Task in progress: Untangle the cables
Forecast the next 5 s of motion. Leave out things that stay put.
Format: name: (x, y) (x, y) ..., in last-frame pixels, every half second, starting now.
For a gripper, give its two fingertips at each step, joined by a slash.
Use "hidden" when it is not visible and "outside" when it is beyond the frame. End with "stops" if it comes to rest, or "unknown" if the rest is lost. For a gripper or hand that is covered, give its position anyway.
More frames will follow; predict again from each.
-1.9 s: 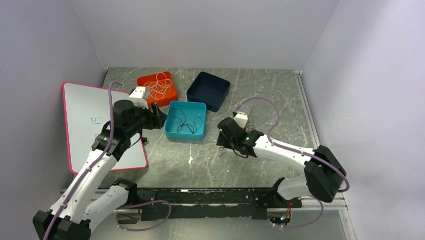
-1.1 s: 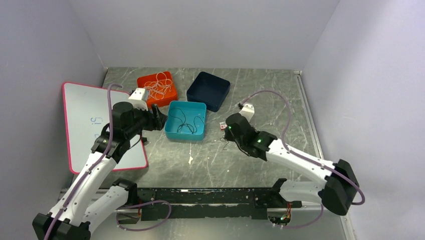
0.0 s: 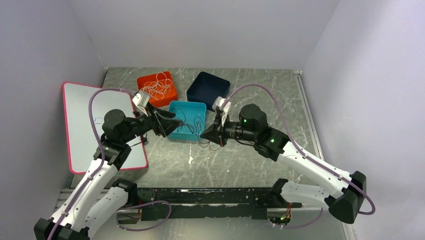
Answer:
thin black cable: (203, 134) (196, 125) (189, 123) (193, 123) (202, 123) (220, 134) (224, 137) (225, 138) (225, 138) (224, 136) (217, 125)
thin brown cable: (207, 138) (199, 128) (191, 126) (197, 129) (210, 132) hidden hidden (253, 138) stops
thin dark purple cable: (207, 137) (198, 127) (191, 125) (197, 128) (211, 132) hidden hidden (257, 143) stops
robot's left gripper: (175, 114)/(182, 121) (176, 108)/(182, 116) (179, 102)/(183, 108) (183, 102)/(183, 102) (182, 95)/(182, 96) (173, 81)/(174, 81) (173, 81)/(173, 81) (172, 91)/(174, 93) (173, 96)/(175, 97) (172, 96)/(174, 98) (170, 98)/(172, 100)
robot's right gripper: (201, 135)/(201, 135) (197, 119)/(197, 119) (191, 119)/(191, 119) (189, 121)/(189, 121) (205, 121)/(205, 121) (218, 128)/(221, 128) (222, 130)/(224, 130) (225, 138)/(234, 136) (227, 142)/(236, 140) (231, 142)/(231, 142) (229, 127)/(229, 127)

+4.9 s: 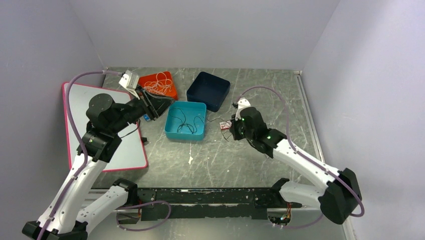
thin black cable: (222, 127) (203, 121) (191, 121) (186, 122) stops
thin brown cable: (253, 138) (253, 138) (253, 138) (253, 138) (253, 138) (253, 138) (253, 138) (251, 135) (245, 127) (244, 120) (248, 108)
thin dark purple cable: (257, 143) (257, 143) (257, 143) (257, 143) (257, 143) (257, 143) (257, 143) (256, 141) (249, 134) (242, 136) (244, 138)
robot's left gripper: (171, 97)/(173, 98) (164, 102)/(166, 103) (156, 104)/(159, 105) (154, 104)/(160, 106) (156, 107)/(162, 110) (158, 109)/(165, 111) (160, 108)/(166, 110) (159, 108)/(165, 110) (163, 105)/(171, 109) (189, 103)/(196, 108) (215, 104)/(221, 114)
robot's right gripper: (231, 129)/(231, 129) (212, 118)/(212, 118) (197, 118)/(197, 118) (192, 120)/(196, 117) (207, 117)/(214, 113) (242, 124)/(250, 124) (243, 125)/(249, 124) (241, 122)/(242, 122) (246, 105)/(246, 105) (248, 99)/(248, 99) (255, 84)/(255, 84)

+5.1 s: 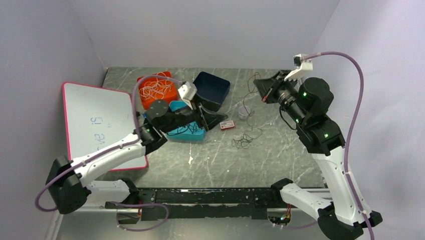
thin brown cable: (248, 105) (248, 95) (248, 90) (262, 74) (260, 68) (255, 63) (229, 68) (209, 77) (196, 86) (191, 97) (191, 111)
thin dark purple cable: (245, 139) (246, 139) (242, 143) (237, 147) stops
robot's left gripper: (221, 106)/(228, 116) (240, 113)/(247, 124) (255, 120)/(260, 128) (246, 144)/(249, 148) (239, 148)/(243, 152) (216, 122)/(224, 128) (166, 120)/(177, 122) (142, 122)/(154, 121) (139, 124)/(150, 123) stops
robot's right gripper: (256, 80)/(256, 80) (256, 70)/(256, 70) (254, 66)/(254, 66) (287, 34)/(287, 34) (300, 15)/(300, 15) (270, 29)/(270, 29) (238, 46)/(238, 46) (209, 55)/(209, 55) (193, 65)/(193, 65) (185, 77)/(185, 77) (182, 85)/(182, 85)

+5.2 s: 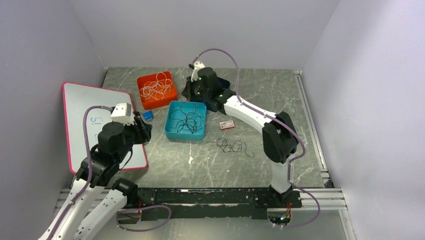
thin dark purple cable: (235, 147) (235, 147) (235, 147) (235, 147) (235, 147) (235, 147) (235, 146) (231, 137) (225, 121) (227, 110) (230, 104)
robot's left gripper: (140, 125)/(151, 124) (141, 125)/(152, 125) (142, 125)/(153, 125) (150, 125)/(162, 126) (158, 124)/(169, 126) (162, 125)/(172, 127) (162, 125)/(172, 128) (162, 125)/(172, 127) (171, 116)/(181, 120) (205, 121)/(212, 129) (223, 125)/(230, 133)
robot's right gripper: (182, 94)/(182, 94) (184, 111)/(184, 111) (179, 113)/(184, 111) (198, 110)/(206, 106) (222, 137)/(229, 134) (227, 142)/(233, 139) (227, 143)/(230, 141) (228, 135)/(228, 135) (230, 112)/(230, 112) (234, 99)/(234, 99) (237, 92)/(237, 92)

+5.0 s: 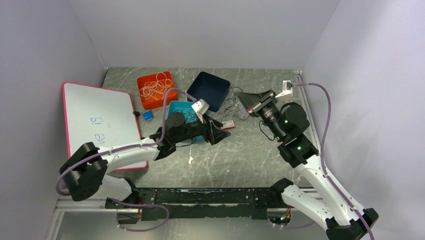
thin dark purple cable: (230, 104) (233, 101) (241, 96) (257, 89) (256, 77) (238, 63) (216, 56) (208, 55) (208, 59) (206, 72) (209, 89)
robot's left gripper: (223, 125)/(230, 133) (231, 126)/(231, 127) (214, 138)/(214, 138) (185, 135)/(185, 135) (185, 136)/(193, 140) (183, 135)/(195, 142) (170, 132)/(186, 138) (158, 132)/(176, 136) stops
robot's right gripper: (237, 92)/(237, 92) (238, 92)/(238, 92) (265, 72)/(265, 72) (290, 77)/(290, 77) (272, 64)/(272, 64) (245, 55)/(245, 55) (221, 47)/(221, 47) (210, 46)/(210, 46) (210, 53)/(210, 53) (211, 63)/(211, 63) (211, 85)/(211, 85)

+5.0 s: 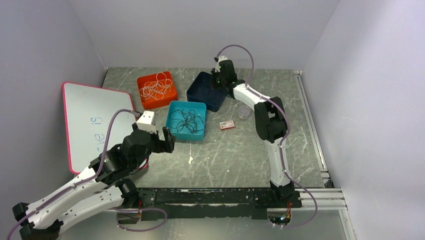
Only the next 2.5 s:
robot's left gripper: (156, 133)/(175, 136) (158, 133)/(177, 136) (158, 131)/(177, 134) (151, 123)/(171, 126) (142, 128)/(161, 128) (140, 133)/(159, 132)
robot's right gripper: (211, 83)/(211, 83) (210, 90)/(215, 89) (216, 76)/(223, 75) (239, 90)/(257, 85) (248, 125)/(267, 122) (255, 120)/(274, 122)

